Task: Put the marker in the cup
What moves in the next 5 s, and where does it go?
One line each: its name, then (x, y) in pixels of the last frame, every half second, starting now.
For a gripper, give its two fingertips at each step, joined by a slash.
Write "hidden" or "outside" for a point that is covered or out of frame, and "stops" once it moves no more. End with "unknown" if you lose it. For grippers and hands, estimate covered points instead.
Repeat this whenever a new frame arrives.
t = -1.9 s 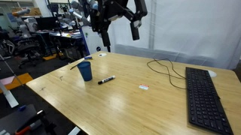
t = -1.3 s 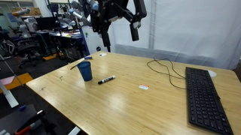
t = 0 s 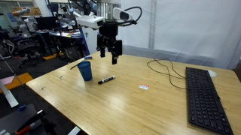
gripper: (114, 64)/(103, 58) (112, 69)/(105, 63) (111, 74)/(106, 69) (109, 75)/(104, 70) (114, 74)/(108, 70) (114, 75)/(108, 70) (110, 77)/(104, 72) (110, 77)/(104, 72) (112, 79)/(105, 74) (114, 81)/(108, 75) (114, 80)/(111, 77)

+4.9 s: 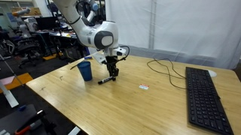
black and white marker: (107, 80) (105, 77) (106, 72) (109, 64) (110, 57) (106, 55) (103, 57) (103, 57) (97, 49) (93, 46) (88, 51)
gripper: (114, 80)/(111, 77) (112, 78)/(111, 77) (112, 70)/(111, 69) (117, 60)/(115, 59) (115, 52)/(114, 51) (111, 50)/(109, 50) (108, 52)/(106, 51) (108, 52)/(106, 51) (103, 39)/(102, 39) (95, 41)/(95, 41) (91, 44)/(91, 44)

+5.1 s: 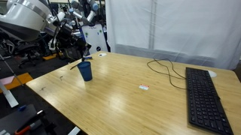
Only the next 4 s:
black and white marker: (86, 53) (84, 56) (84, 64) (84, 72) stops
gripper: (90, 46)/(89, 46) (87, 50)/(87, 49) (91, 51)/(90, 50) (96, 50)/(93, 48) (101, 44)/(95, 43) (103, 38)/(95, 38) (105, 36)/(97, 35) (106, 35)/(97, 33) (104, 44)/(98, 41)

